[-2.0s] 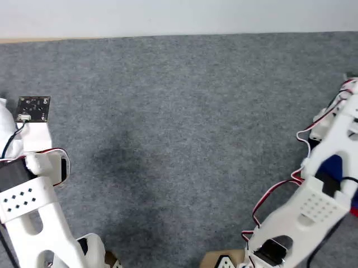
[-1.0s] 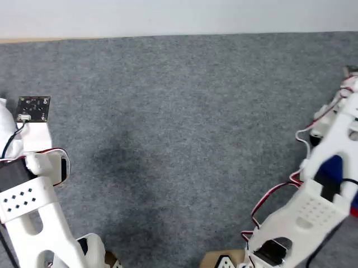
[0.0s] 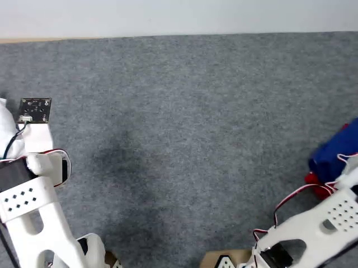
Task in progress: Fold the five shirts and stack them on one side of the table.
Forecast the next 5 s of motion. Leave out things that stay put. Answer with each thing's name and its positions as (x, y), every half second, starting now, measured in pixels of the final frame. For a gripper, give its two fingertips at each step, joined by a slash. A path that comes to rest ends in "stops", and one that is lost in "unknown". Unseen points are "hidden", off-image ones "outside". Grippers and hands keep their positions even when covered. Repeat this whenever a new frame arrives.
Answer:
left gripper: (37, 164)/(46, 164) (37, 164)/(46, 164) (37, 164)/(46, 164) (37, 164)/(46, 164) (37, 164)/(46, 164) (37, 164)/(46, 164) (32, 165)/(42, 165) (6, 176)/(20, 174) outside outside outside
right gripper: outside outside outside outside (345, 145)/(354, 152) (348, 142)/(356, 149) outside (330, 172)/(338, 178) stops

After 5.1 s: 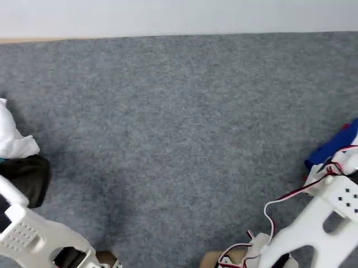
dark olive printed T-shirt: (20, 181) (32, 149) (86, 113) (127, 89) (120, 113) (112, 138) (106, 148) (104, 153) stops
teal shirt: (4, 189) (12, 179) (15, 179) (17, 179) (20, 180) (23, 182) stops
left gripper: outside (7, 127)/(12, 128) (43, 69)/(49, 71) (69, 32)/(75, 34) (55, 78)/(61, 81) (41, 125)/(47, 127) (21, 164)/(35, 170) (16, 182)/(33, 190) (16, 185)/(32, 191) (19, 186)/(30, 191) (22, 187)/(29, 190)
right gripper: (330, 172)/(338, 178) (330, 172)/(338, 178) (314, 183)/(323, 187) (298, 190)/(307, 192) (278, 182)/(289, 182) (258, 174)/(270, 172) (222, 141)/(238, 136) (184, 117)/(200, 109) (170, 115)/(184, 107) (168, 117)/(177, 112) (166, 120)/(171, 117)

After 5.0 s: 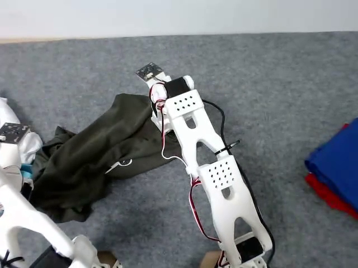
dark olive printed T-shirt: (103, 154) (111, 149) (119, 144) (124, 142) (128, 144) (131, 146) (130, 147) (129, 147) (131, 145) (135, 142) (139, 130)
left gripper: (22, 187)/(29, 190) (15, 178)/(21, 181) (7, 170)/(13, 172) (10, 163)/(18, 167) (31, 160)/(44, 168) (51, 157)/(70, 169) (61, 165)/(80, 178) (70, 165)/(81, 173) (72, 161)/(78, 165) (69, 152)/(74, 155) (48, 118)/(53, 121)
right gripper: (166, 120)/(171, 117) (178, 98)/(183, 95) (190, 75)/(195, 73) (200, 67)/(205, 64) (207, 79)/(212, 76) (213, 90)/(218, 88) (213, 90)/(218, 88) (212, 90)/(217, 88) (211, 90)/(216, 88) (211, 90)/(216, 88) (236, 67)/(241, 64)

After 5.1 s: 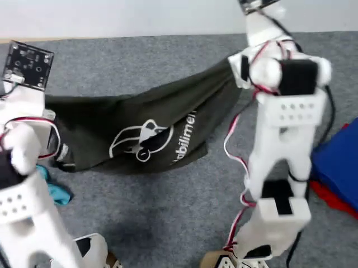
dark olive printed T-shirt: (140, 127) (151, 149) (163, 171) (165, 161) (165, 143) (164, 131) (160, 142) (155, 153) stops
left gripper: (42, 111)/(48, 113) outside outside outside outside (61, 51)/(67, 54) (69, 73)/(79, 79) (78, 95)/(91, 104) (83, 106)/(95, 115) (87, 115)/(99, 123) (89, 121)/(101, 129)
right gripper: (242, 61)/(248, 59) (288, 78)/(295, 77) (335, 95)/(342, 95) (325, 87)/(332, 87) (301, 73)/(307, 73) (278, 65)/(285, 64) (260, 80)/(272, 77) (241, 96)/(258, 91) (204, 101)/(221, 95) (166, 105)/(181, 97) (164, 103)/(173, 98)

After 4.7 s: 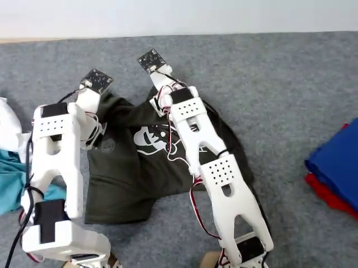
dark olive printed T-shirt: (154, 155) (155, 154) (157, 152) (159, 148) stops
left gripper: (88, 121)/(101, 128) (89, 122)/(101, 129) (89, 122)/(102, 130) (85, 115)/(97, 122) (80, 112)/(92, 119) (79, 116)/(92, 124) (82, 121)/(95, 129) (85, 127)/(97, 135) stops
right gripper: (160, 107)/(172, 100) (167, 100)/(174, 96) (187, 92)/(192, 88) (204, 77)/(209, 74) (224, 74)/(229, 72) (236, 84)/(246, 80) (230, 94)/(247, 90) (231, 102)/(248, 101) (229, 107)/(244, 106) (232, 106)/(240, 105) (232, 96)/(238, 95)

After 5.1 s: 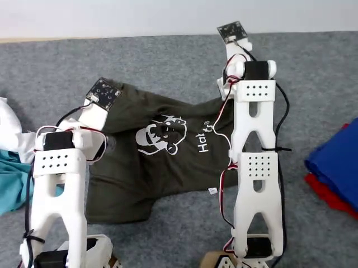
dark olive printed T-shirt: (160, 149) (159, 149) (158, 149) (158, 149) (158, 149) (158, 149) (158, 149) (160, 145) (164, 126) (156, 102) (165, 155)
left gripper: (86, 128)/(98, 135) (85, 125)/(100, 128) (86, 109)/(102, 112) (83, 113)/(100, 114) (91, 109)/(107, 111) (95, 112)/(111, 114) (110, 105)/(115, 106) (102, 78)/(107, 79) (86, 47)/(92, 48) (25, 24)/(32, 23) outside
right gripper: (232, 94)/(237, 93) (228, 92)/(233, 90) (222, 92)/(227, 90) (222, 92)/(227, 90) (222, 92)/(227, 90) (222, 92)/(227, 90) (222, 92)/(227, 90) (225, 79)/(231, 77) (263, 45)/(270, 43) (299, 21)/(306, 20) (331, 85)/(338, 84)

